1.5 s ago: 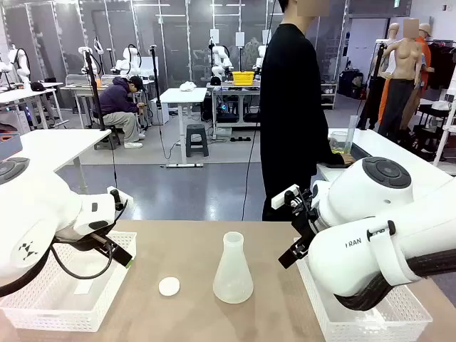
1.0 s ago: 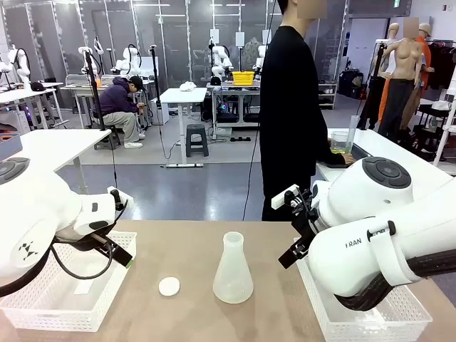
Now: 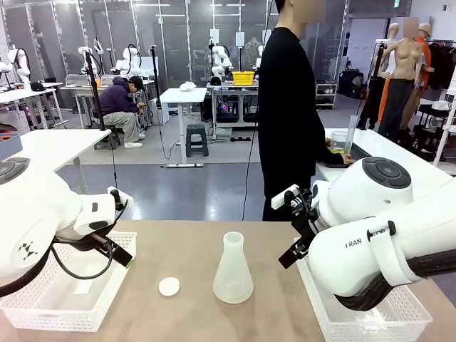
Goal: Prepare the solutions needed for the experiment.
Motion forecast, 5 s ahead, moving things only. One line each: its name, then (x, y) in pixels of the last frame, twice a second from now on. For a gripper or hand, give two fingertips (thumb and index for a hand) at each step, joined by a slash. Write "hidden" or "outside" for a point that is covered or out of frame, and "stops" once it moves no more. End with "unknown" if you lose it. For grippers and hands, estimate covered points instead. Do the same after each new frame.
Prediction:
plastic graduated cylinder: (350, 138) (350, 138) (350, 138) (350, 138) (350, 138) (349, 137) (348, 135) (347, 133) (307, 139) (254, 144) (214, 148)
clear plastic beaker: (340, 143) (340, 143) (340, 143) (340, 143) (340, 143) (340, 142) (340, 142) (340, 142) (326, 142) (287, 148) (246, 151)
hand on the left: (348, 156)/(354, 161) (347, 156)/(353, 160) (347, 156)/(352, 160) outside outside outside outside outside (308, 147)/(310, 154) (258, 153)/(259, 161) (219, 155)/(219, 163)
hand on the right: (327, 140)/(331, 143) (327, 140)/(331, 143) (328, 140)/(331, 143) (329, 141)/(332, 144) (329, 141)/(333, 144) (330, 138)/(334, 141) (331, 134)/(336, 137) (332, 129)/(338, 133) (319, 130)/(327, 133) (285, 133)/(293, 138) (253, 136)/(258, 145)
robot's left gripper: (129, 264)/(106, 248) (129, 264)/(106, 248) (131, 263)/(108, 248) (129, 240)/(105, 228) (123, 235)/(101, 224) (140, 230)/(125, 228) (138, 207)/(139, 221) (138, 207)/(139, 221) (127, 199)/(139, 216) (122, 189)/(134, 214) (124, 193)/(133, 219)
robot's right gripper: (307, 245)/(284, 263) (307, 245)/(284, 263) (309, 243)/(284, 260) (317, 216)/(288, 230) (321, 211)/(291, 222) (307, 215)/(278, 219) (291, 205)/(274, 192) (290, 205)/(273, 191) (292, 202)/(284, 175) (284, 215)/(281, 184) (288, 209)/(285, 179)

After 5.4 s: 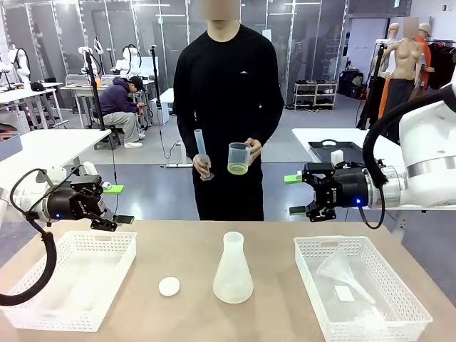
plastic graduated cylinder: (203, 155) (208, 169) (194, 177) (181, 183) (174, 186) (171, 187) stops
clear plastic beaker: (239, 159) (254, 182) (261, 197) (243, 199) (234, 198) (231, 198) (230, 199) (228, 200) (226, 201) stops
hand on the left: (209, 162)/(208, 170) (215, 179)/(212, 187) (203, 187)/(197, 194) (189, 194)/(185, 201) (183, 198)/(179, 204) stops
hand on the right: (247, 143)/(252, 152) (261, 162)/(268, 171) (270, 175)/(276, 185) (251, 177)/(257, 185) (243, 176)/(250, 184) (240, 176)/(247, 184) (238, 177)/(245, 185) (236, 178)/(244, 186) (234, 179)/(242, 187) stops
robot's right gripper: (289, 212)/(284, 183) (301, 211)/(284, 205) (307, 212)/(290, 213) (321, 216)/(309, 225) (338, 217)/(338, 235) (337, 216)/(337, 234) (335, 231)/(349, 247) (334, 238)/(350, 252) (332, 249)/(348, 261) (334, 259)/(352, 267) (336, 263)/(350, 267)

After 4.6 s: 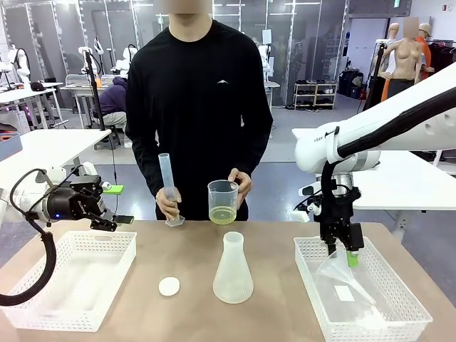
clear plastic funnel: (342, 272) (344, 273) (345, 275) (347, 276) (342, 246) (338, 217) (333, 191) (332, 191) (306, 191) (265, 187) (228, 179)
robot's right gripper: (333, 259)/(352, 267) (338, 263)/(350, 267) (344, 263)/(345, 263) (344, 264)/(345, 264) (343, 254)/(343, 254) (335, 210)/(336, 210) (334, 183)/(334, 184) (334, 186)/(335, 187) (320, 191)/(321, 192) (264, 182)/(265, 183) (225, 176)/(226, 177)

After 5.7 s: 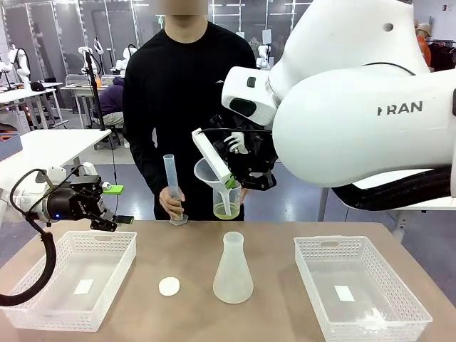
clear plastic funnel: (216, 180) (216, 180) (221, 185) (229, 194) (232, 201) (233, 210) (234, 219) (234, 226) stops
clear plastic beaker: (227, 199) (227, 199) (227, 199) (228, 199) (228, 199) (228, 199) (228, 199) (228, 199) (229, 199) (232, 199) (237, 199)
hand on the right: (234, 177)/(242, 187) (234, 177)/(242, 187) (234, 177)/(242, 187) outside outside (236, 177)/(244, 184) (236, 177)/(244, 184) (236, 177)/(244, 185) (236, 177)/(245, 185) (239, 177)/(247, 184) (243, 176)/(252, 183)
robot's right gripper: (228, 183)/(229, 184) (228, 183)/(228, 184) (235, 192)/(235, 193) (239, 200)/(240, 201) (240, 207)/(241, 208) (241, 215)/(242, 217) (241, 228)/(242, 229) (240, 233)/(241, 234) (239, 231)/(242, 238) (236, 219)/(248, 247) (237, 224)/(248, 249)

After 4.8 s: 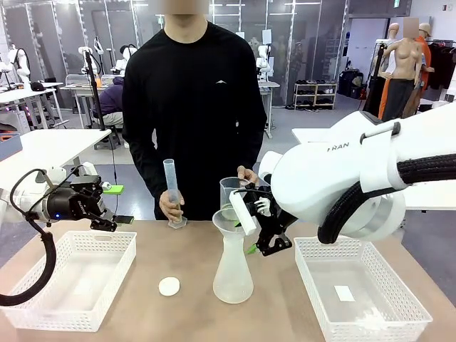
plastic graduated cylinder: (173, 194) (175, 196) (176, 196) (175, 195) (173, 188) (181, 184) (184, 187) (185, 191) (187, 190) (188, 189) (189, 186)
clear plastic beaker: (234, 199) (241, 199) (243, 199) (246, 198) (257, 184) (265, 177) (267, 182) (268, 190) stops
hand on the left: (183, 202)/(180, 209) (185, 204)/(181, 209) (186, 204)/(182, 209) (184, 202)/(179, 207) (175, 189)/(175, 197) (179, 180)/(178, 195) (183, 180)/(179, 197) (186, 183)/(178, 200) (187, 182)/(178, 198) (188, 180)/(178, 196) (189, 178)/(179, 194)
hand on the right: (241, 177)/(249, 183) (246, 176)/(255, 182) (248, 175)/(257, 181) (249, 173)/(259, 181) (261, 160)/(269, 170) (269, 149)/(277, 159) (266, 156)/(275, 162) (261, 166)/(271, 168) (258, 165)/(268, 166) (255, 165)/(265, 165) (251, 167)/(260, 166)
robot's right gripper: (238, 227)/(248, 250) (237, 222)/(247, 247) (237, 222)/(247, 247) (236, 194)/(244, 222) (298, 163)/(295, 187) (336, 174)/(326, 189) (337, 167)/(327, 182) (337, 181)/(333, 182) (328, 210)/(326, 198) (328, 218)/(329, 200) (327, 219)/(329, 200)

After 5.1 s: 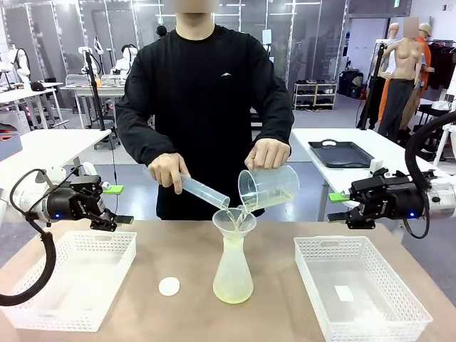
plastic graduated cylinder: (190, 186) (192, 184) (193, 184) (185, 186) (176, 189) (173, 191) (181, 189) (205, 187) (262, 188) (308, 219) (318, 232)
clear plastic beaker: (269, 187) (266, 185) (266, 186) (269, 189) (266, 195) (259, 199) (261, 196) (279, 194) (330, 205) (354, 241) (355, 253)
hand on the left: (190, 177)/(179, 193) (192, 174)/(180, 189) (193, 174)/(181, 189) (185, 181)/(181, 194) (180, 189)/(177, 199) (182, 192)/(174, 199) (187, 190)/(182, 197) (208, 188)/(208, 195) (263, 186)/(268, 196) (305, 211)/(312, 221) (301, 219)/(307, 229)
hand on the right: (249, 167)/(259, 166) (241, 167)/(249, 165) (242, 167)/(250, 165) (263, 167)/(271, 171) (272, 171)/(280, 178) (261, 176)/(270, 182) (262, 173)/(271, 179) (279, 170)/(288, 175) (325, 178)/(336, 184) (351, 211)/(364, 220) (359, 221)/(372, 231)
robot's right gripper: (327, 218)/(329, 199) (327, 218)/(329, 199) (327, 218)/(329, 199) (327, 218)/(329, 199) (327, 218)/(329, 199) (327, 218)/(329, 199) (329, 208)/(322, 189) (324, 207)/(308, 193) (323, 216)/(304, 201) (324, 216)/(305, 201) (309, 216)/(289, 201)

